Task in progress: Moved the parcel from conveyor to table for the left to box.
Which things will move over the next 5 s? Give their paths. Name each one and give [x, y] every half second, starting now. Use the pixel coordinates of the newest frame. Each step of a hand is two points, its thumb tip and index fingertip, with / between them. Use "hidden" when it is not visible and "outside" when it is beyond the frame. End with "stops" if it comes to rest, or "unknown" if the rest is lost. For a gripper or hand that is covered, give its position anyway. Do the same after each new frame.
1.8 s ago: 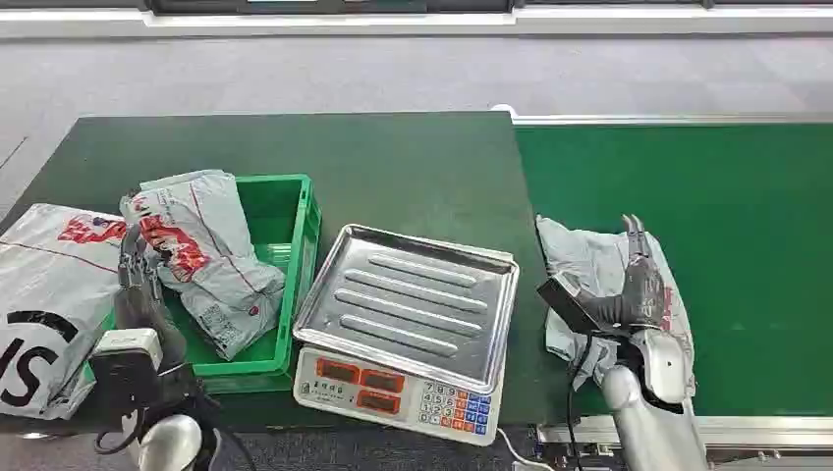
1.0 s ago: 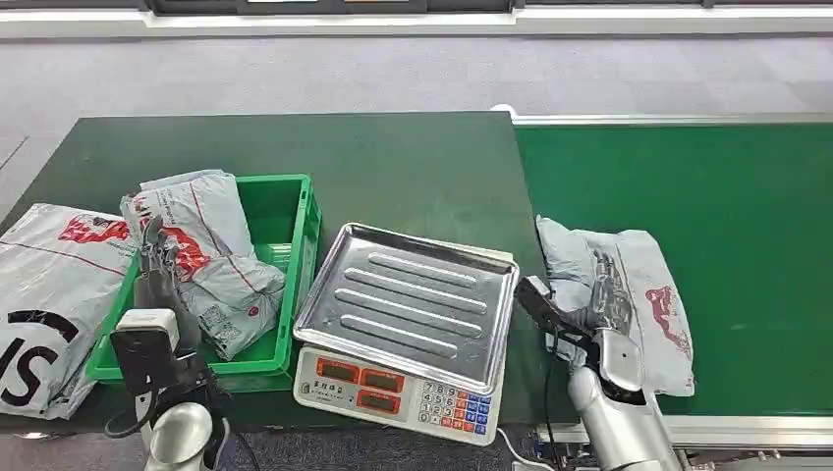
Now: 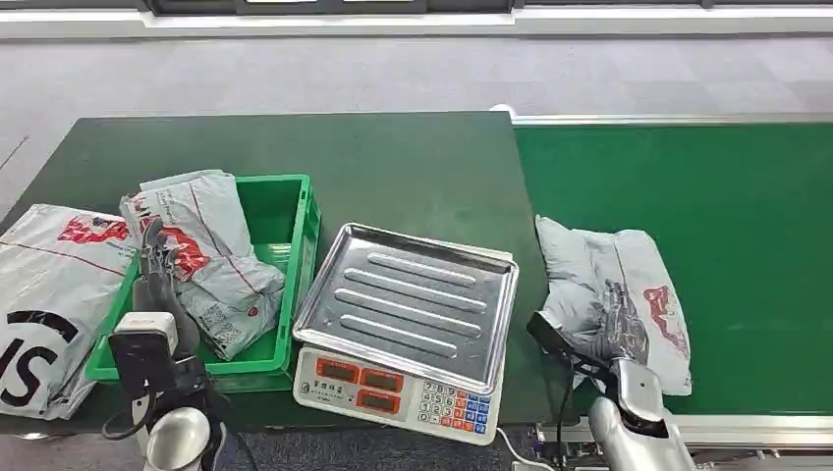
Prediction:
crumpled grey parcel: [616, 307] [610, 306] [603, 306] [595, 304] [592, 306] [608, 287] [718, 211] [730, 205] [606, 215] [456, 224] [339, 236]
grey parcel with red logo: hidden hidden hidden hidden hidden [622, 314] [613, 308] [601, 307] [597, 307] stops
left robot hand: [173, 251]/[159, 219] [174, 251]/[160, 219] [179, 253]/[166, 220] [178, 255]/[167, 223] [178, 258]/[167, 225] [162, 265]/[148, 238] [157, 271]/[143, 243] [159, 270]/[144, 242] [181, 261]/[166, 232] [207, 250]/[192, 220] [227, 243]/[212, 210]
right robot hand: [562, 328]/[610, 282] [558, 324]/[608, 282] [554, 325]/[599, 287] [551, 325]/[588, 299] [564, 328]/[590, 302] [623, 283]/[643, 245] [761, 205]/[790, 163] [786, 190]/[803, 146] [661, 188]/[663, 144] [507, 184]/[495, 142] [387, 188]/[364, 148]

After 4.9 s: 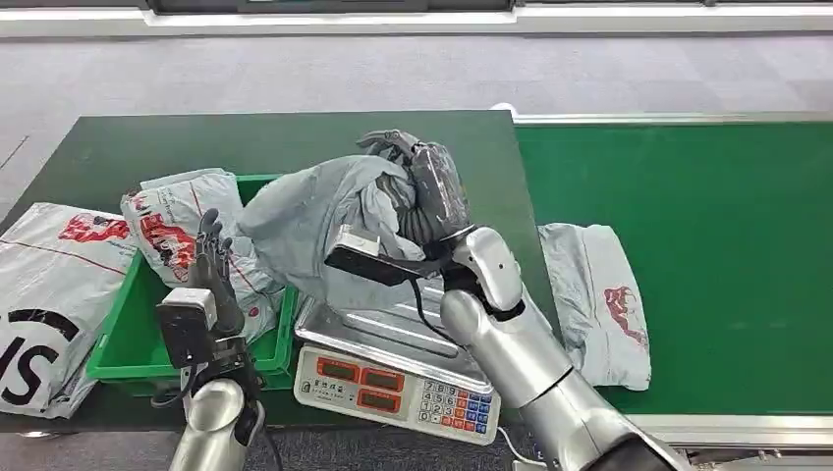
crumpled grey parcel: [336, 232] [350, 254] [365, 277] [383, 297] [402, 315] [421, 323] [428, 323] [433, 323] [441, 323] [461, 325] [465, 309]
left robot hand: [228, 242]/[213, 210] [222, 246]/[208, 214] [216, 251]/[203, 219] [223, 256]/[211, 224] [239, 262]/[230, 230] [252, 259]/[244, 227] [299, 267]/[305, 240] [347, 282]/[347, 258] [377, 294]/[354, 271] [401, 294]/[387, 260] [409, 275]/[399, 247]
right robot hand: [384, 181]/[361, 140] [397, 215]/[377, 177] [410, 249]/[393, 214] [426, 271]/[437, 215] [443, 285]/[501, 192] [476, 282]/[544, 185] [515, 279]/[557, 189] [520, 273]/[573, 178] [505, 261]/[597, 159] [496, 247]/[596, 146] [494, 245]/[602, 143]

